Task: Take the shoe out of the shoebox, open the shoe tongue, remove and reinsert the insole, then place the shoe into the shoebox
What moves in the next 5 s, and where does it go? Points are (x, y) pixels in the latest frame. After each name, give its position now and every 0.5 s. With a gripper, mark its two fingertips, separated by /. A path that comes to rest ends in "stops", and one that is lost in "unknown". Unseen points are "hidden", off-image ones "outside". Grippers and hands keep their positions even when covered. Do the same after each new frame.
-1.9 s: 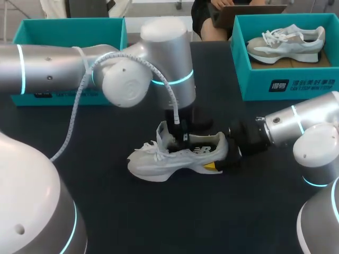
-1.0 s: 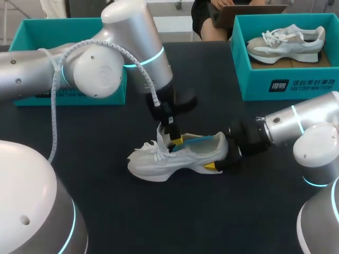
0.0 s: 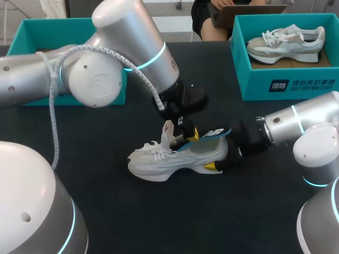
black and blue insole: (192, 143) (192, 144) (193, 144) (193, 144) (194, 142) (201, 118) (199, 85) (196, 71) (193, 61) (190, 52) (197, 48)
robot's left gripper: (195, 141)/(195, 141) (199, 137)/(199, 148) (202, 138)/(201, 150) (206, 138)/(207, 148) (206, 141)/(207, 143) (215, 113)/(215, 115) (212, 73)/(212, 75) (197, 64)/(197, 65) (196, 64)/(196, 65) (192, 30)/(193, 31) (207, 18)/(207, 17)

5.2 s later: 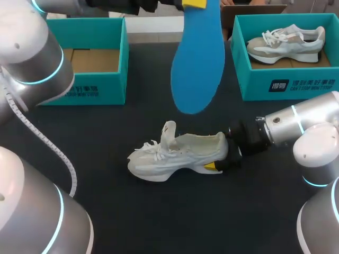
black and blue insole: (199, 46) (204, 52) (206, 67) (208, 73) stops
robot's left gripper: (206, 6)/(206, 6) (210, 6)/(210, 6) (212, 29)/(212, 28) (214, 36)/(214, 35) stops
robot's right gripper: (205, 169)/(202, 150) (205, 169)/(202, 150) (205, 169)/(202, 150) (205, 169)/(202, 150) (205, 169)/(202, 150) (205, 169)/(202, 150) (206, 170)/(203, 146) (213, 168)/(210, 144) (216, 164)/(213, 140) (219, 159)/(215, 134) (214, 155)/(210, 129)

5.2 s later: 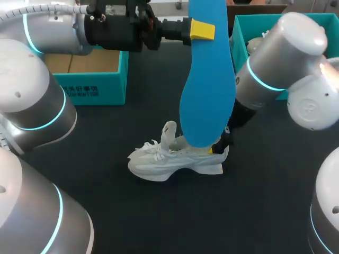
white sneaker: (177, 156) (177, 156) (177, 156) (178, 156) (179, 149) (182, 143) (189, 140) (194, 143) (190, 148) stops
robot's right gripper: (210, 155)/(207, 130) (207, 154)/(204, 129) (196, 151)/(191, 128) (189, 154)/(188, 146) (191, 149)/(191, 148) (193, 143)/(194, 143) (203, 143)/(203, 143) (206, 150)/(206, 150) (202, 154)/(203, 154) (199, 156)/(202, 156) (192, 152)/(211, 153)

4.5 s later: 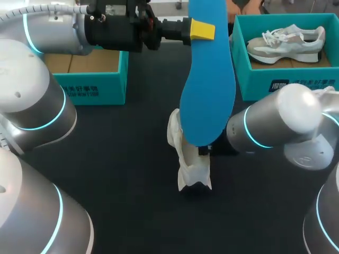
black and blue insole: (208, 73) (208, 73) (208, 73) (208, 73) (208, 73) (208, 73) (208, 73) (208, 73) (201, 70) (193, 64) (192, 61)
robot's left gripper: (214, 36)/(214, 35) (214, 36)/(214, 36) (214, 36)/(214, 36) (214, 36)/(214, 36) (214, 36)/(214, 36) (214, 36)/(214, 36) (214, 36)/(214, 36) (214, 36)/(214, 36) (212, 42)/(212, 42) (195, 53)/(195, 54) (195, 54)/(195, 56)
robot's right gripper: (199, 156)/(202, 156) (192, 152)/(211, 153) (195, 147)/(216, 144) (199, 134)/(219, 136) (207, 120)/(221, 128) (212, 115)/(219, 126) (218, 108)/(218, 125) (226, 94)/(224, 113) stops

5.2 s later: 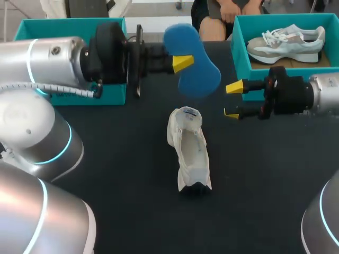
black and blue insole: (192, 60) (187, 74) (185, 79) (170, 85) (176, 107) (194, 105) (203, 105) (208, 106) (208, 108) (208, 112) (207, 115)
robot's left gripper: (193, 58)/(193, 60) (186, 76)/(186, 79) (184, 84)/(184, 86) (170, 94)/(170, 95) (177, 118)/(177, 119) (197, 116)/(196, 117) (211, 120)/(211, 121) (212, 124)/(211, 125) (194, 121)/(190, 133) (174, 98)/(163, 120) (182, 97)/(160, 114)
robot's right gripper: (226, 94)/(224, 113) (226, 94)/(224, 113) (226, 94)/(224, 113) (226, 92)/(224, 112) (218, 88)/(216, 108) (208, 93)/(207, 105) (205, 93)/(205, 103) (205, 98)/(205, 99) (207, 101)/(207, 102) (207, 108)/(207, 109) (205, 110)/(204, 111)

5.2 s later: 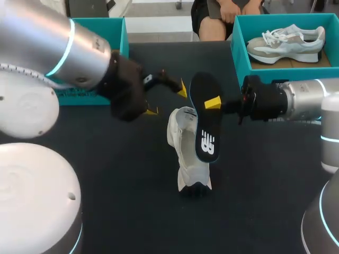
robot's left gripper: (184, 96)/(158, 112) (188, 88)/(160, 106) (201, 87)/(169, 102) (207, 91)/(173, 99) (209, 92)/(175, 99) (213, 89)/(178, 97) (201, 89)/(168, 101) (189, 92)/(162, 107) (184, 91)/(162, 110) (181, 90)/(167, 111) (186, 96)/(181, 108)

